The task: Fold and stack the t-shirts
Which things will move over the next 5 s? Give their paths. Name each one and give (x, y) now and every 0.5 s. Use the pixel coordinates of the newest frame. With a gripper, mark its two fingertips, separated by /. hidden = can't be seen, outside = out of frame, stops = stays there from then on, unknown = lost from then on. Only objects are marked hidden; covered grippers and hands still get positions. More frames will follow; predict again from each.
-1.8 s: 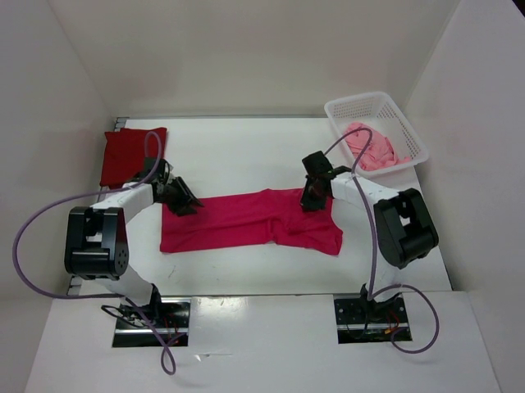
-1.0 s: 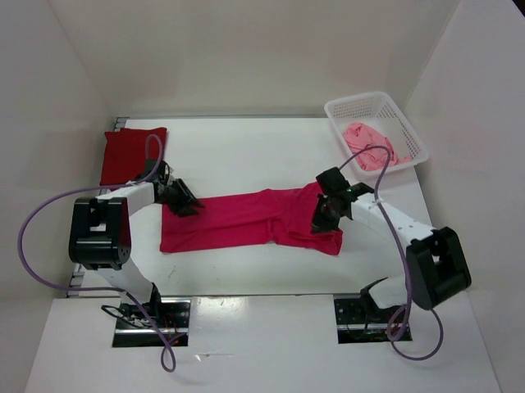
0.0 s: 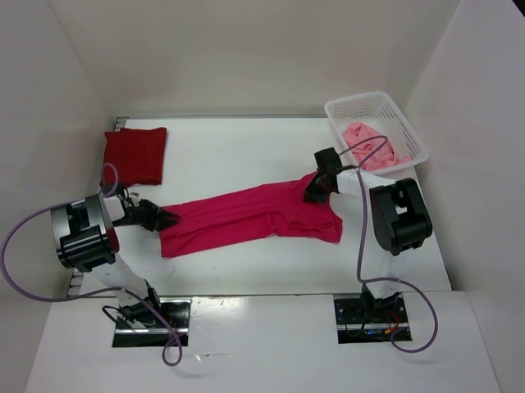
magenta t-shirt: (254, 215) (238, 202) (234, 198) (234, 198) (234, 197) (233, 188) (234, 188) (237, 189) (250, 191) (255, 192) (256, 197)
robot's left gripper: (177, 222)/(178, 216) (179, 205)/(183, 199) (194, 213)/(198, 208) (193, 204)/(193, 204) (193, 203)/(193, 203) (197, 215)/(206, 206) (188, 208)/(194, 201) (188, 210)/(195, 204) (207, 246)/(219, 240) (216, 265)/(225, 261) (224, 265)/(224, 265)
robot's right gripper: (306, 200)/(306, 200) (276, 162)/(276, 162) (260, 125)/(261, 126) (301, 179)/(301, 179) (299, 175)/(299, 175) (279, 142)/(286, 145) (233, 241)/(239, 242) (230, 239)/(230, 239) (273, 245)/(283, 248) (279, 257)/(288, 260) (280, 260)/(280, 260)

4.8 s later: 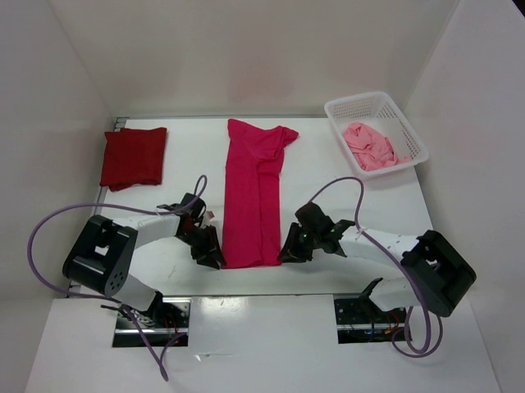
magenta t-shirt: (255, 192) (258, 204) (261, 206) (262, 189) (262, 187) (262, 186) (262, 185) (262, 185) (262, 185) (262, 185) (262, 190)
robot's left gripper: (220, 267)/(226, 264) (223, 270)/(223, 270) (222, 258)/(222, 258) (233, 197)/(233, 197) (233, 185)/(238, 182) (218, 218)/(228, 210) (227, 229)/(234, 222) (231, 226)/(231, 226) stops
robot's right gripper: (278, 259)/(282, 260) (279, 276)/(279, 276) (290, 267)/(290, 267) (293, 199)/(293, 199) (296, 190)/(296, 191) (296, 208)/(296, 208) (274, 206)/(274, 206) (269, 189)/(269, 189) (280, 175)/(280, 175) (284, 224)/(291, 228) (284, 230)/(285, 230)

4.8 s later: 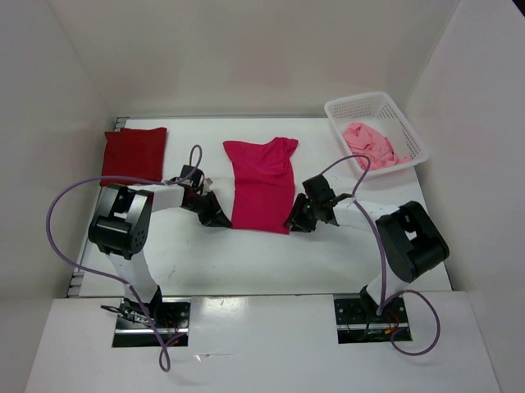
magenta t-shirt: (262, 185) (261, 197) (260, 217) (267, 206) (270, 199) (267, 199) (270, 208) (271, 210) (271, 210) (270, 216) (270, 219)
robot's left gripper: (231, 226)/(231, 225) (231, 228)/(231, 228) (216, 254)/(216, 254) (229, 187)/(229, 187) (238, 222)/(245, 217) (233, 176)/(235, 174) (219, 189)/(226, 183) (231, 264)/(242, 258) (243, 262)/(250, 258) (244, 264)/(244, 264) (238, 229)/(238, 229)
robot's right gripper: (284, 225)/(291, 228) (284, 233)/(284, 233) (285, 257)/(285, 257) (287, 183)/(287, 183) (299, 216)/(299, 216) (302, 223)/(302, 223) (296, 251)/(296, 251) (295, 249)/(303, 255) (300, 257)/(305, 261) (296, 266)/(296, 266) (297, 236)/(297, 236)

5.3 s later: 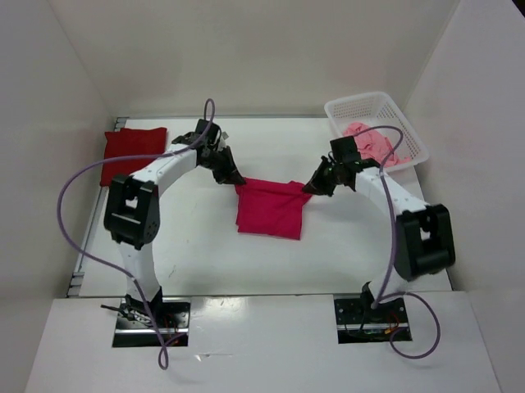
magenta t-shirt: (272, 207) (272, 205) (272, 202) (272, 201) (270, 201) (274, 184) (219, 165) (139, 147) stops
robot's left gripper: (244, 183)/(244, 183) (233, 169)/(239, 165) (256, 211)/(261, 208) (246, 219)/(261, 211) (233, 210)/(247, 199) (261, 187)/(261, 187) (178, 107)/(180, 105) (144, 178)/(149, 155) (222, 196)/(230, 190) (254, 229)/(259, 227) (256, 224)/(262, 222)
robot's right gripper: (304, 190)/(304, 190) (302, 175)/(307, 178) (288, 185)/(288, 185) (277, 177)/(277, 177) (273, 155)/(282, 159) (284, 161)/(293, 166) (305, 183)/(313, 189) (303, 185)/(313, 192) (359, 146)/(362, 149) (368, 141)/(380, 152) (370, 141)/(370, 141)

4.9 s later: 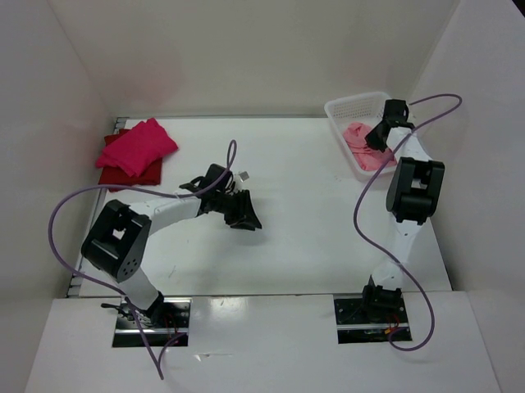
light pink t-shirt: (372, 147) (352, 126) (252, 122) (230, 193) (229, 201) (229, 201) (226, 201) (237, 173) (249, 144) (261, 138) (259, 187)
robot's left gripper: (256, 228)/(261, 226) (239, 184)/(249, 178) (198, 180)/(206, 168) (165, 180)/(172, 166) (232, 181)/(251, 177) (258, 182)/(275, 186) (261, 181)/(261, 181) (213, 152)/(213, 152) (183, 157)/(183, 157) (150, 115)/(150, 115) (173, 184)/(173, 184)
robot's right gripper: (369, 144)/(369, 144) (371, 65)/(371, 65) (308, 15)/(308, 15) (275, 106)/(275, 106) (258, 132)/(270, 137) (280, 218)/(288, 222) (254, 240)/(266, 244) (285, 184)/(285, 184) (301, 116)/(301, 116) (337, 68)/(337, 68) (297, 133)/(298, 134)

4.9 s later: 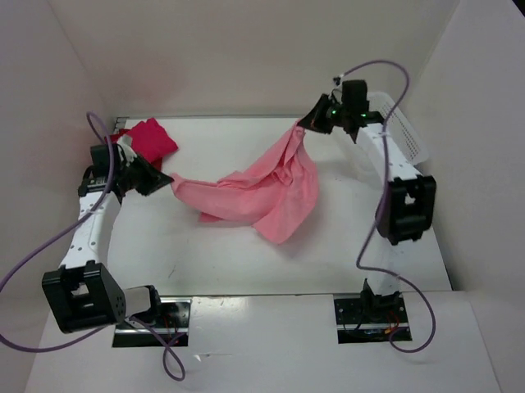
light pink t-shirt: (259, 188) (258, 184) (256, 183) (256, 183) (256, 183) (255, 184) (254, 184) (252, 182) (247, 176) (243, 171) (260, 160)
robot's left gripper: (171, 178)/(171, 178) (176, 193)/(178, 191) (163, 190)/(175, 182) (169, 206)/(179, 203) (170, 208)/(180, 206) (172, 204)/(175, 204) (166, 200)/(166, 200) (153, 194)/(153, 194) (164, 194)/(164, 194) (165, 178)/(165, 178) (109, 61)/(109, 61)
robot's right gripper: (299, 123)/(299, 123) (293, 166)/(300, 170) (301, 218)/(301, 218) (297, 218)/(297, 218) (294, 215)/(294, 215) (293, 216)/(294, 217) (291, 216)/(295, 218) (289, 231)/(297, 236) (288, 232)/(290, 234) (297, 191)/(297, 191) (382, 64)/(382, 64)

